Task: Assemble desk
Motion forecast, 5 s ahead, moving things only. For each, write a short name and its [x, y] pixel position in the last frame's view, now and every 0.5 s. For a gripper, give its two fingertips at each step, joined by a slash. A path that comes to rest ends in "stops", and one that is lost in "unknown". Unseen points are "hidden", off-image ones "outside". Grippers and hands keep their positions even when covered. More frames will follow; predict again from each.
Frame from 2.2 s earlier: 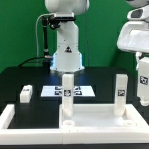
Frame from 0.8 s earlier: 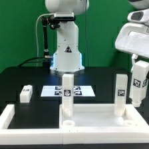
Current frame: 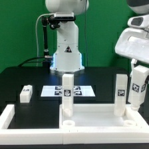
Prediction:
white desk leg: [138, 88] [138, 90] [143, 81] [143, 78] [143, 74] [144, 81] [140, 88] [138, 92] [137, 93] [134, 95] [134, 99]
gripper: [137, 79]/[147, 83] [137, 80]/[147, 85] [142, 71]/outside [143, 69]/outside [143, 63]/outside [141, 71]/outside [135, 78]/[146, 80] [138, 81]/[148, 84] [138, 82]/outside [132, 84]/[143, 88] [134, 88]/[145, 92]

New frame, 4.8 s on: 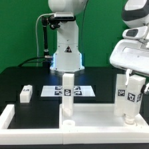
white desk leg: [134, 99] [134, 100] [134, 101] [135, 102] [134, 104] [132, 105] stops
gripper: [133, 88]/[143, 91] [134, 89]/[145, 92] [134, 90]/[145, 94] [136, 92]/[146, 95] [133, 94]/[144, 97] [132, 95]/[143, 98] [125, 94]/outside [125, 94]/outside [126, 90]/outside [116, 75]/[143, 77] [109, 67]/[134, 69]

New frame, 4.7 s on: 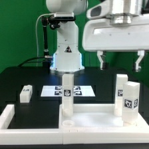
gripper: [108, 70]/[134, 71] [113, 71]/[138, 75] [111, 73]/[136, 78] [119, 74]/[146, 76] [119, 75]/[145, 78] [118, 84]/[142, 88] [118, 88]/[138, 92] [123, 89]/[132, 91] [126, 89]/[128, 91] [131, 88]/[132, 90] [124, 89]/[142, 92]

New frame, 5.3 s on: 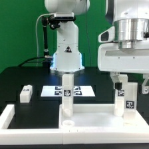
white desk leg: [130, 105] [130, 105] [130, 105] [130, 105] [132, 105] [134, 105] [135, 105] [135, 105] [135, 105] [135, 105] [133, 105]
gripper: [120, 89]/[142, 92] [119, 90]/[145, 92] [125, 91]/[136, 92] [126, 91]/[134, 93] [136, 91]/[138, 93] [135, 90]/[139, 95] [134, 90]/[140, 95] [134, 90]/[140, 95] [130, 90]/outside [125, 91]/outside [126, 92]/[142, 94]

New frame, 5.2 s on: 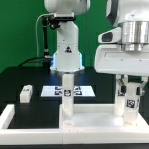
gripper: [127, 93]/[138, 94] [126, 93]/[132, 95] [125, 93]/[127, 96] [114, 92]/[134, 95] [114, 88]/[141, 89] [120, 94]/[146, 93] [125, 95]/[146, 95] [126, 95]/[138, 96] [126, 94]/[135, 96] [129, 94]/[133, 97] [122, 95]/[137, 101]

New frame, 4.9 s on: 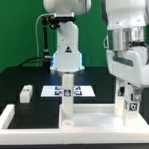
white desk leg: [132, 106] [132, 106] [129, 107] [127, 107] [126, 107] [127, 107] [129, 107] [131, 107] stops
white desk top with attached legs: [96, 115] [96, 115] [95, 114] [94, 113] [94, 112] [95, 113] [95, 114] stops
gripper: [126, 94]/[135, 100] [120, 94]/[143, 98] [125, 93]/outside [129, 92]/[142, 92] [121, 96]/[134, 98] [121, 96]/[134, 98] [121, 95]/[132, 97] [124, 94]/[131, 96] [128, 94]/[130, 97] [124, 92]/[134, 99] [116, 91]/[139, 94]

